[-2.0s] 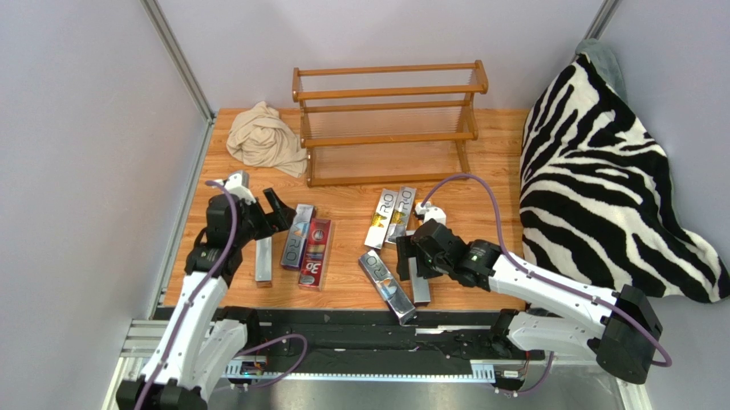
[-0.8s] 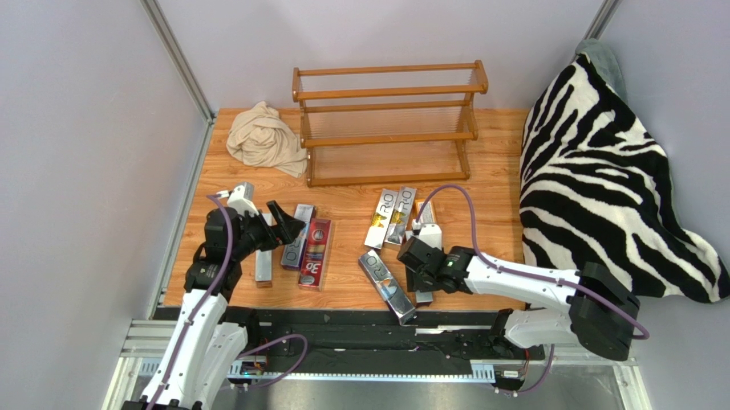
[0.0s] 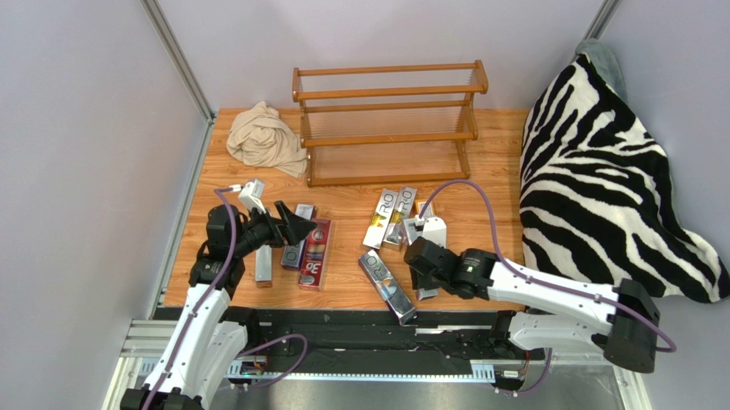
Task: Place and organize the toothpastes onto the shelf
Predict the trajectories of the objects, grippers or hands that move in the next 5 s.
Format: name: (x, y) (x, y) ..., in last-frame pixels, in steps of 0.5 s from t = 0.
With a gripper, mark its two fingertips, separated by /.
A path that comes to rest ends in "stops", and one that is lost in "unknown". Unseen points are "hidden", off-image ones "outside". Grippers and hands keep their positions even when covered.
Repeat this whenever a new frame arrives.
red toothpaste box: (420, 259) (380, 249) (360, 258) (357, 261) (356, 234) (357, 223) (358, 220) (357, 222) (357, 222) (352, 217) (351, 193)
robot's left gripper: (296, 225)/(315, 224) (327, 228)/(335, 240) (355, 234)/(357, 252) (362, 246)/(362, 256) (356, 222)/(358, 231) (357, 204)/(358, 213) (357, 206)/(356, 215) (357, 208)/(356, 218) (356, 207)/(355, 223) (309, 209)/(328, 217) (228, 237)/(257, 223)
robot's right gripper: (414, 277)/(427, 274) (382, 271)/(390, 265) (363, 284)/(368, 276) (362, 285)/(366, 276) (382, 271)/(395, 253) (391, 268)/(403, 250) (382, 263)/(393, 246) (382, 259)/(388, 247) (380, 259)/(384, 251) (380, 255)/(386, 249) (362, 239)/(371, 236)

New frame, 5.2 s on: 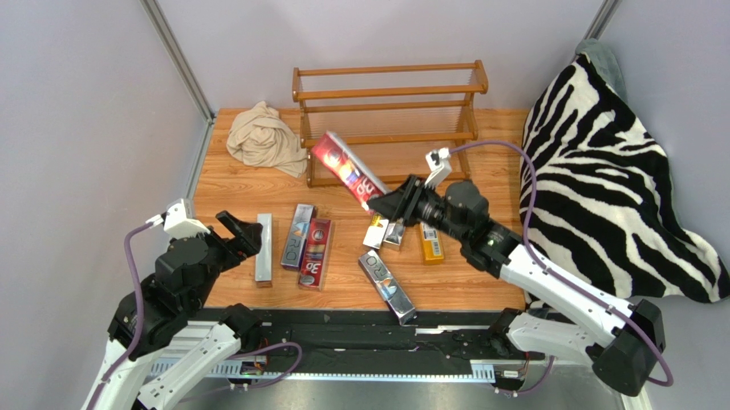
red toothpaste box: (351, 172) (375, 96) (385, 76) (392, 74) stops
robot's left gripper: (229, 238)/(259, 224) (246, 237)/(275, 227) (259, 238)/(287, 232) (272, 240)/(298, 237) (274, 241)/(299, 240) (277, 243)/(302, 242) (281, 245)/(306, 244) (281, 245)/(307, 245) (287, 245)/(315, 245) (301, 243)/(330, 243) (310, 239)/(339, 240)
robot's right gripper: (369, 201)/(376, 202) (386, 113)/(389, 121) (388, 90)/(388, 101) (393, 90)/(391, 102) (391, 89)/(390, 100) (391, 88)/(388, 104) (392, 90)/(389, 115) (399, 107)/(396, 132) (409, 157)/(415, 177) (412, 206)/(426, 223) (414, 222)/(428, 239)

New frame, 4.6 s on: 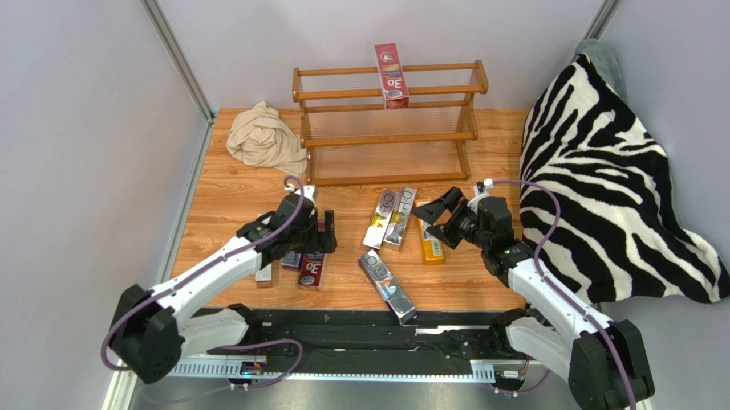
red toothpaste box: (315, 254) (315, 254) (315, 254) (318, 254) (324, 245) (329, 238) (330, 238) (329, 239) (333, 240) (349, 230) (352, 234)
robot's left gripper: (305, 243)/(334, 244) (308, 238)/(337, 239) (307, 237)/(336, 237) (316, 242)/(333, 242) (319, 236)/(337, 236) (327, 219)/(344, 217) (326, 224)/(343, 222) (324, 224)/(341, 222) (313, 224)/(339, 221) (316, 208)/(339, 210) (346, 211)/(351, 225)
robot's right gripper: (412, 211)/(426, 228) (414, 225)/(428, 241) (413, 228)/(427, 245) (413, 228)/(428, 245) (411, 236)/(429, 247) (372, 256)/(393, 258) (332, 250)/(353, 251) (324, 254)/(335, 256) (328, 255)/(335, 255) (362, 238)/(368, 237) (357, 253)/(359, 249)

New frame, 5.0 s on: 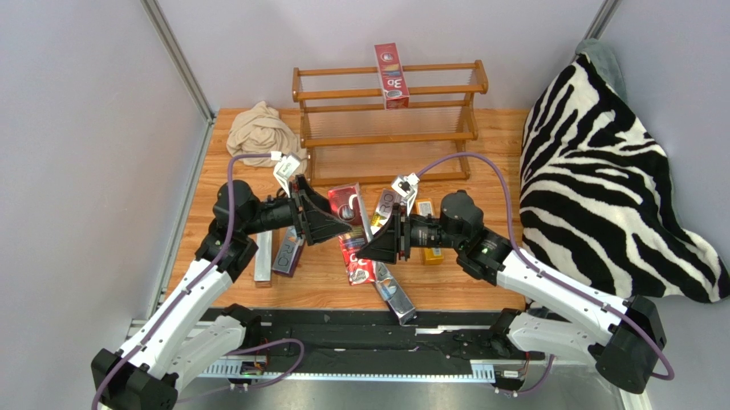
red toothpaste box: (352, 233) (347, 239) (347, 224) (343, 210) (340, 199) (339, 199) (336, 201) (342, 199) (353, 160) (391, 102) (421, 68)
robot's left gripper: (346, 211)/(351, 225) (349, 218)/(351, 224) (346, 204)/(349, 207) (328, 182)/(329, 185) (330, 177)/(329, 180) (331, 179)/(331, 181) (329, 182)/(330, 189) (285, 204)/(304, 209) (260, 229)/(288, 223) (268, 242)/(296, 236) (274, 244)/(301, 238)
robot's right gripper: (357, 253)/(359, 249) (353, 258)/(354, 253) (362, 245)/(371, 229) (383, 233)/(390, 220) (371, 237)/(374, 229) (365, 235)/(367, 230) (363, 236)/(365, 232) (365, 230)/(370, 229) (369, 204)/(375, 204) (406, 127)/(410, 133) (437, 85)/(439, 94)

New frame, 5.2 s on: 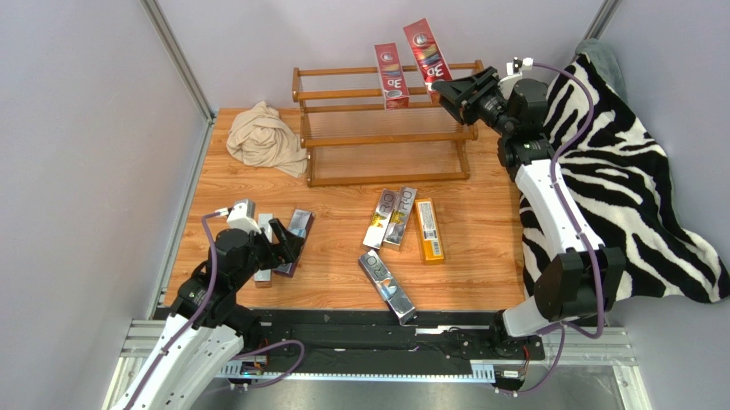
red toothpaste box: (429, 60) (428, 75) (422, 74) (412, 74) (407, 75) stops
robot's left gripper: (276, 245)/(302, 239) (284, 245)/(308, 242) (287, 246)/(311, 243) (289, 248)/(312, 245) (290, 248)/(314, 245) (290, 248)/(314, 246) (291, 249)/(314, 246) (292, 252)/(316, 249) stops
robot's right gripper: (437, 84)/(439, 94) (434, 92)/(435, 103) (430, 90)/(430, 101) (421, 91)/(420, 102) (417, 93)/(416, 104) (412, 88)/(411, 105) (399, 90)/(398, 107) (395, 100)/(396, 121) (405, 103)/(409, 121) (432, 112)/(435, 120) (446, 82)/(446, 82)

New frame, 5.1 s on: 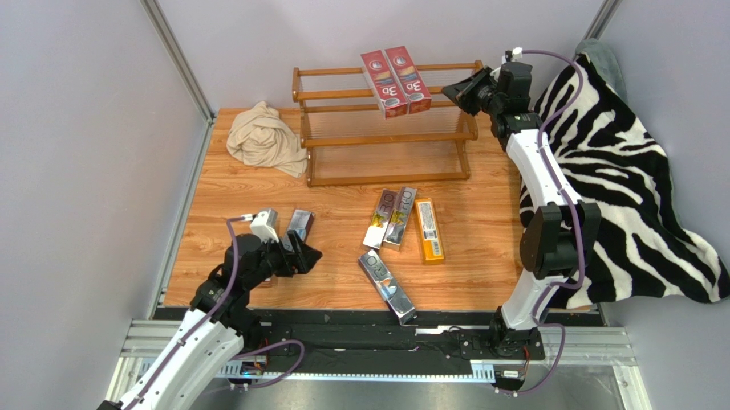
red toothpaste box with silver side: (263, 249) (263, 249) (263, 249) (263, 249) (263, 249) (263, 249) (263, 249) (266, 247) (273, 243) (289, 237) (313, 230)
robot's left gripper: (297, 254)/(320, 253) (296, 246)/(319, 245) (296, 246)/(319, 245) (296, 246)/(319, 245) (290, 246)/(314, 243) (259, 242)/(289, 232) (249, 245)/(279, 235) (254, 244)/(277, 237) (263, 231)/(275, 228) (276, 218)/(287, 215) (319, 218)/(324, 218)
robot's right gripper: (445, 89)/(445, 89) (440, 94)/(440, 94) (428, 97)/(428, 97) (418, 101)/(418, 101) (423, 114)/(423, 114) (434, 156)/(434, 156) (424, 201)/(424, 201) (417, 218)/(417, 218) (414, 223)/(414, 223) (384, 222)/(396, 225) (360, 249)/(364, 245)

